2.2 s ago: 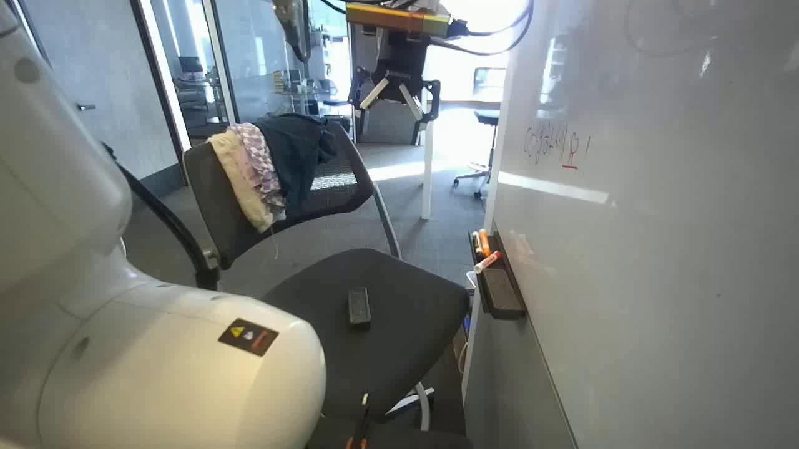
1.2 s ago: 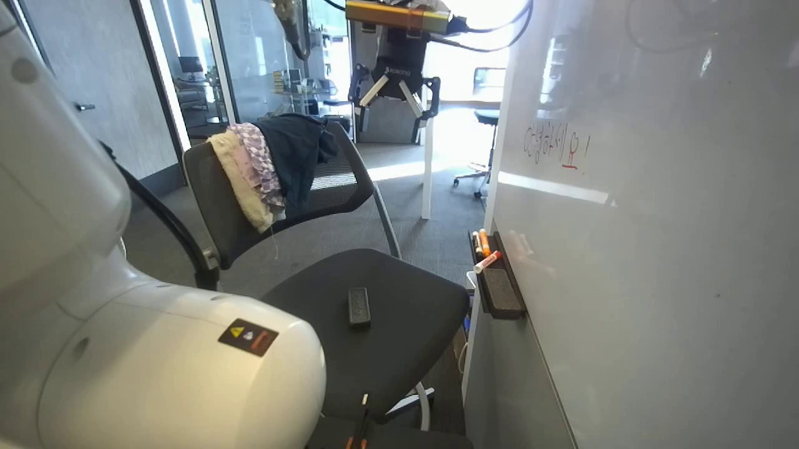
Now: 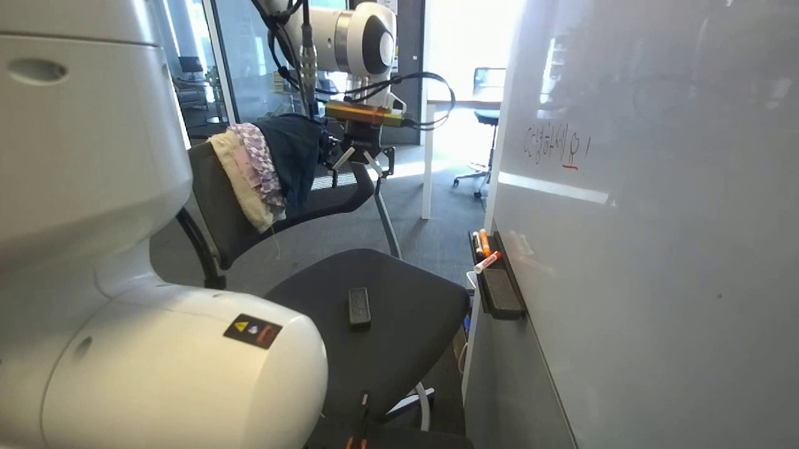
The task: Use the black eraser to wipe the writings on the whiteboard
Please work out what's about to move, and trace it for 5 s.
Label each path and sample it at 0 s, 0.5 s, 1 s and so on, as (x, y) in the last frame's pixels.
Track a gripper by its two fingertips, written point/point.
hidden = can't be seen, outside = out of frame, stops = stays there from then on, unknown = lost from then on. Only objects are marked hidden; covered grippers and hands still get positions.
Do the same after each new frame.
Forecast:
black eraser: (360, 308) (360, 308) (360, 308) (360, 308) (360, 308) (360, 308) (360, 308) (360, 308) (360, 308) (363, 296) (375, 266)
gripper: (377, 194)/(338, 189) (368, 229)/(331, 224) (361, 244)/(324, 239) (361, 260)/(324, 255) (365, 286)/(329, 282) (377, 305)/(342, 303) (378, 308)/(343, 306) (377, 308)/(343, 307) (373, 312)/(348, 311) (370, 307)/(350, 306) (386, 271)/(364, 271)

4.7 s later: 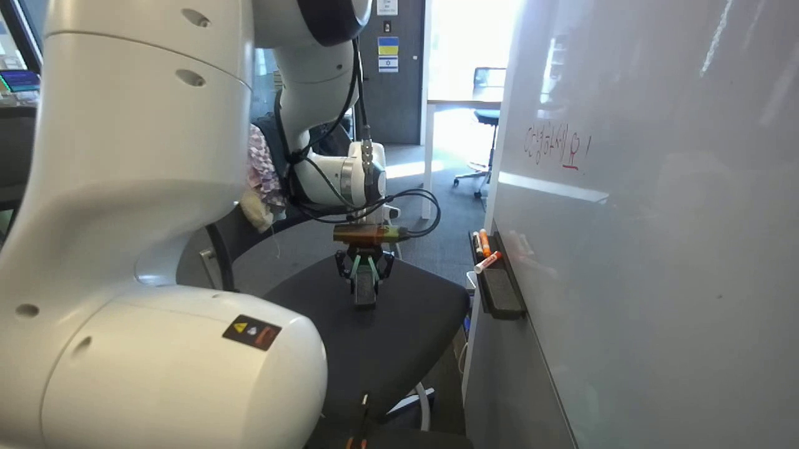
black eraser: (365, 288) (383, 247) (403, 212) (453, 178) (512, 161) (543, 154) (543, 143) (535, 120) (527, 141) (528, 151) (533, 165)
gripper: (375, 294)/(354, 294) (397, 247)/(375, 249) (416, 206)/(397, 215) (462, 171)/(445, 186) (521, 152)/(505, 170) (551, 143)/(537, 163) (549, 134)/(535, 153) (540, 106)/(527, 127) (532, 132)/(521, 151) (528, 142)/(520, 157) (534, 166)/(528, 178)

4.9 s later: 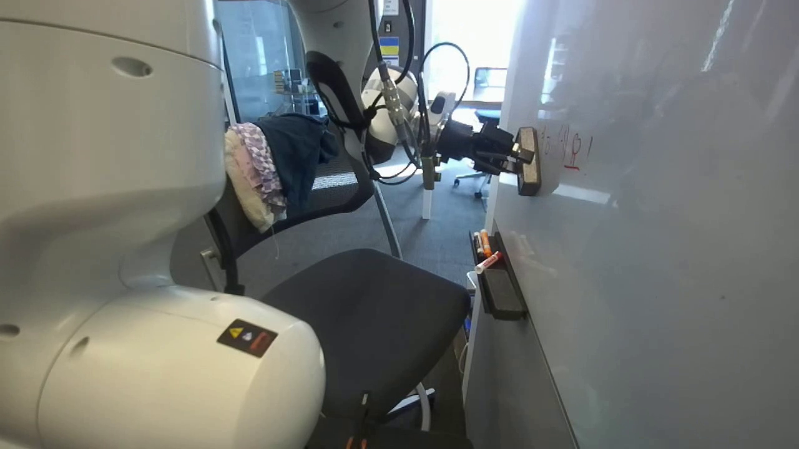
black eraser: (529, 161) (541, 177) (551, 180) (552, 178) (554, 177) (556, 177) (569, 196) (574, 193) (559, 136) (540, 126) (538, 139)
gripper: (532, 157)/(525, 170) (545, 176)/(540, 186) (555, 181)/(549, 187) (558, 173)/(548, 176) (560, 171)/(548, 173) (564, 183)/(552, 182) (579, 212)/(568, 204) (582, 214)/(573, 201) (564, 137)/(555, 130) (542, 131)/(534, 128) (542, 143)/(534, 141)

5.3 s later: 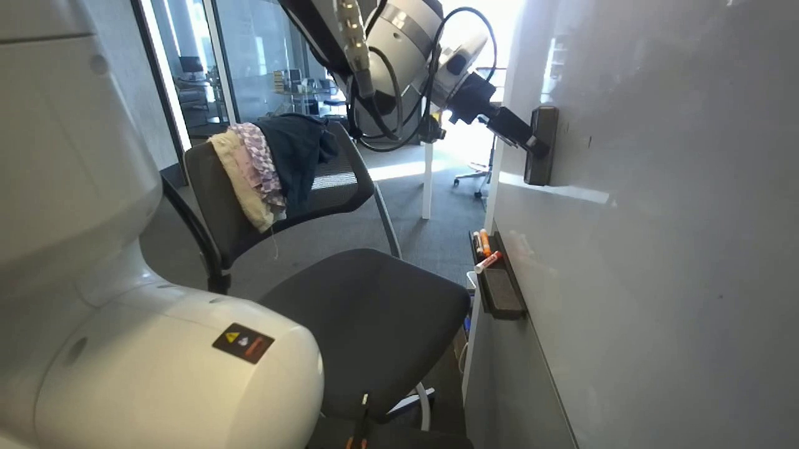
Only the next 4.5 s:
black eraser: (541, 146) (537, 144) (516, 137) (488, 145) (459, 168) (398, 179) (362, 210) (343, 251) (361, 293) (371, 316)
gripper: (546, 151)/(539, 150) (542, 150)/(535, 151) (526, 135)/(517, 138) (494, 148)/(481, 149) (468, 175)/(451, 173) (412, 183)/(392, 180) (363, 214)/(343, 209) (354, 258)/(333, 253) (370, 273)/(334, 267) (395, 250)/(356, 242)

